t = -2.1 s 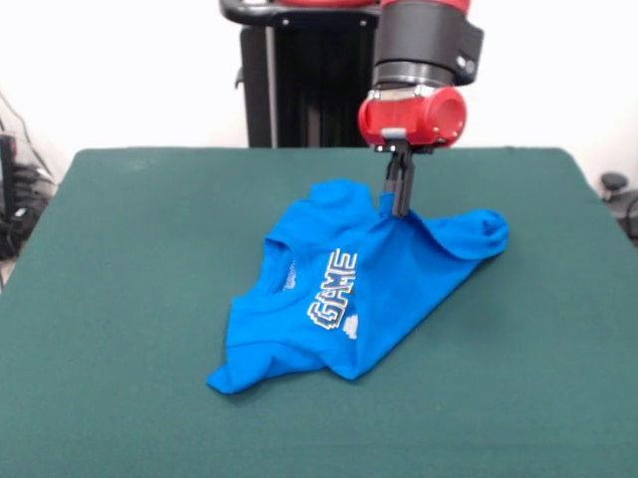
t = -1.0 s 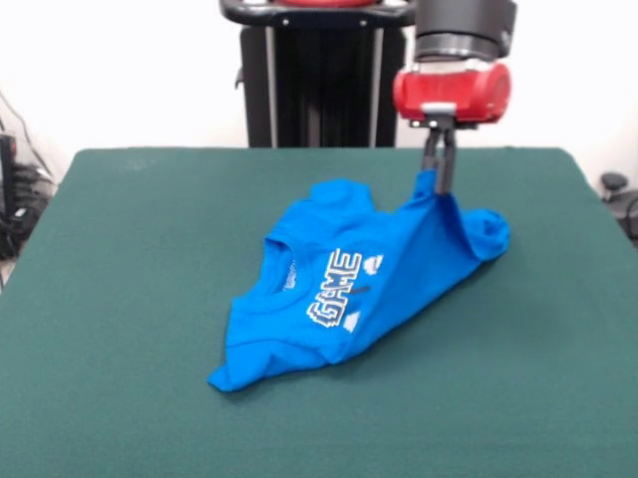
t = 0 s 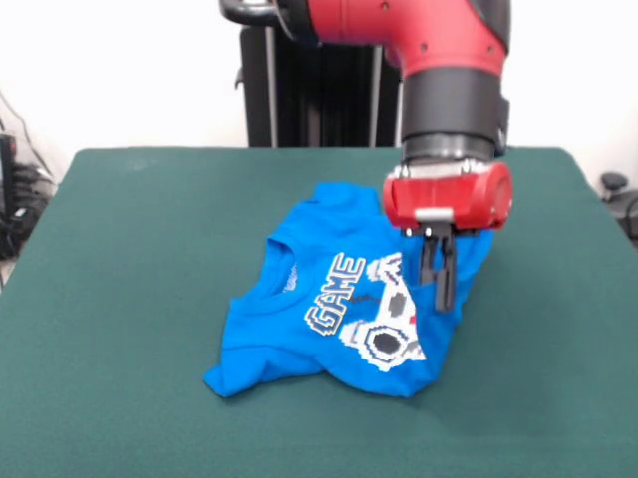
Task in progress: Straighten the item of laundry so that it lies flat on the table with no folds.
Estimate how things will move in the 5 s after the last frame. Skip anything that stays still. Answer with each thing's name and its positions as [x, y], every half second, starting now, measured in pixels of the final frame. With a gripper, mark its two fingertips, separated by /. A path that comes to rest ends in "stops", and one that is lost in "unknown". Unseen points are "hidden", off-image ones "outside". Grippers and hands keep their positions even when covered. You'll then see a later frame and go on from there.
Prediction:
blue printed T-shirt: [355, 295] [363, 296] [371, 294] [391, 301] [388, 307] [386, 307] [391, 305] [401, 307] [404, 312] [398, 313] [398, 313]
gripper: [436, 301]/[436, 301] [480, 330]/[480, 330] [544, 323]/[544, 323] [583, 318]/[583, 318] [616, 317]/[562, 320] [611, 318]/[557, 321] [619, 312]/[563, 317] outside/[616, 288] outside/[595, 270] [580, 291]/[538, 278] [534, 256]/[499, 239]

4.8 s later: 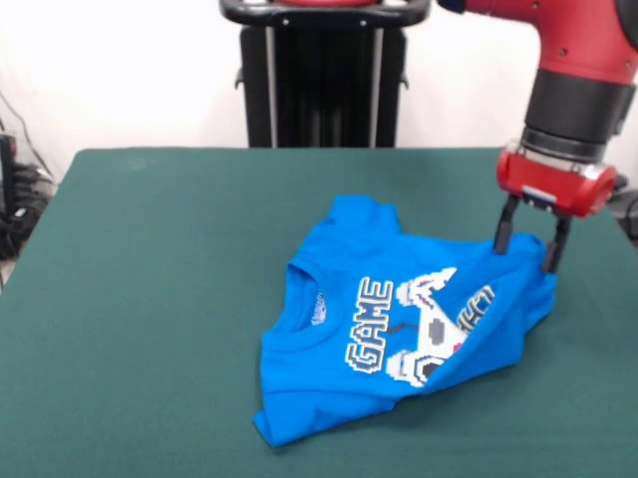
gripper: [545, 273]/[509, 257] [523, 235]/[489, 218] [514, 206]/[478, 190] [369, 224]/[342, 209] [319, 273]/[296, 258] [413, 293]/[382, 279] [462, 298]/[427, 285] [475, 319]/[439, 306] [489, 328]/[454, 314] [513, 324]/[477, 310] [571, 303]/[533, 292]

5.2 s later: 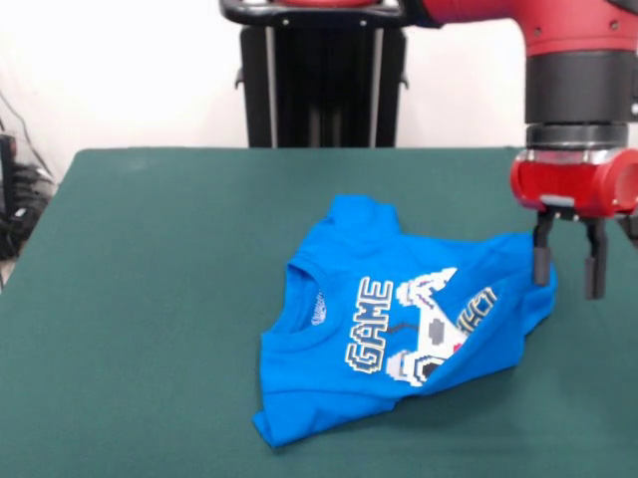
gripper: [588, 297]/[548, 287] [630, 281]/[587, 273] [555, 281]/[517, 272] [465, 281]/[435, 270] [441, 292]/[414, 279] [400, 302]/[377, 289] [393, 315]/[370, 302] [436, 308]/[412, 296] [464, 292]/[437, 282] [482, 288]/[454, 279] [474, 296]/[448, 286]

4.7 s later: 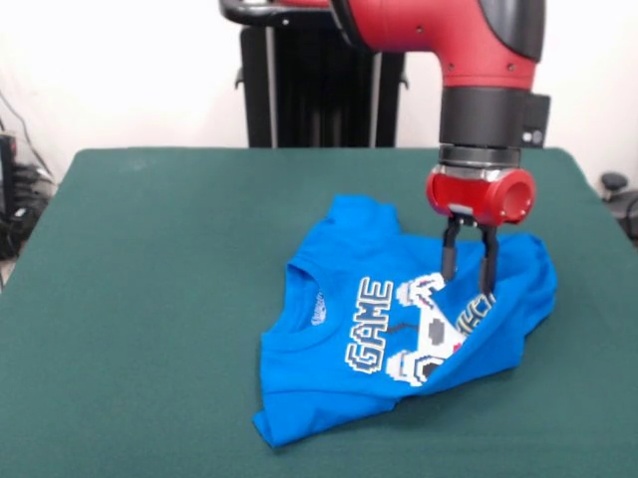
blue printed T-shirt: [398, 313] [398, 313] [399, 313] [404, 314] [413, 317] [423, 322] stops
gripper: [480, 290]/[453, 281] [471, 300]/[445, 289] [476, 309]/[452, 298] [492, 301]/[471, 293] [507, 285]/[507, 285] [557, 272]/[557, 272] [576, 270]/[576, 270] [563, 256]/[563, 256] [497, 249]/[497, 249] [442, 262]/[442, 262] [431, 273]/[431, 273]

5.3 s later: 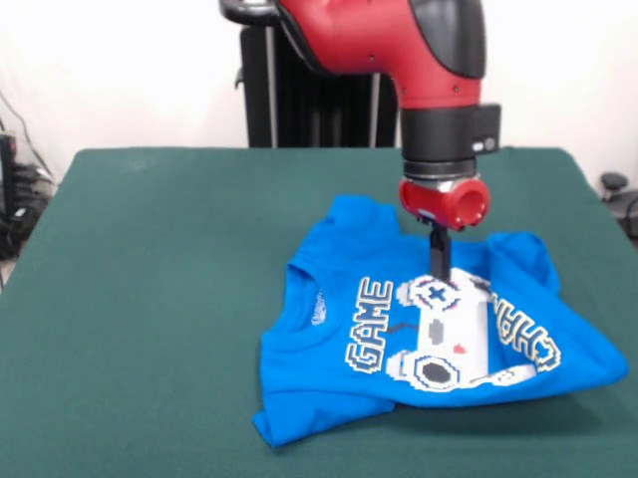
blue printed T-shirt: [423, 322] [431, 323] [449, 322] [456, 323] stops
gripper: [439, 280]/[439, 280] [475, 287]/[475, 287] [502, 287]/[502, 287] [538, 278]/[538, 278] [559, 267]/[559, 267] [569, 263]/[569, 263] [534, 244]/[534, 244] [444, 217]/[444, 217] [415, 217]/[394, 209] [392, 228]/[372, 218] [361, 232]/[344, 220]

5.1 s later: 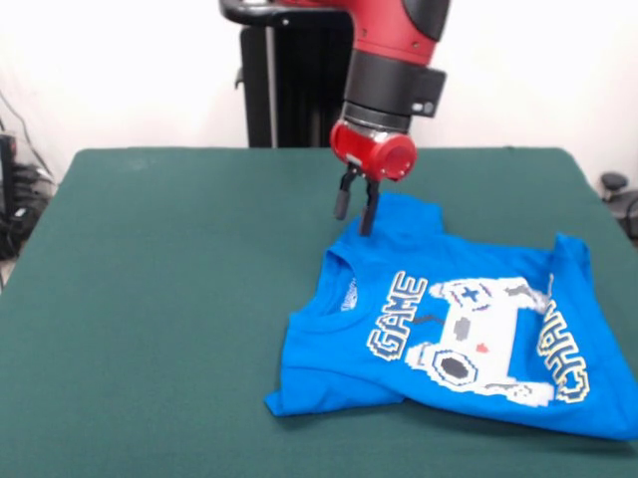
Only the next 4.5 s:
blue printed T-shirt: [458, 326] [458, 326] [458, 326] [457, 325] [454, 324] [451, 322] [441, 311] [428, 298] [418, 285] [416, 283]
gripper: [357, 232]/[340, 220] [352, 247]/[336, 234] [340, 264]/[324, 250] [336, 262]/[328, 255] [330, 257]/[330, 257] [328, 255]/[328, 255] [320, 244]/[320, 244] [322, 225]/[322, 225] [325, 206]/[325, 206] [337, 208]/[320, 196]

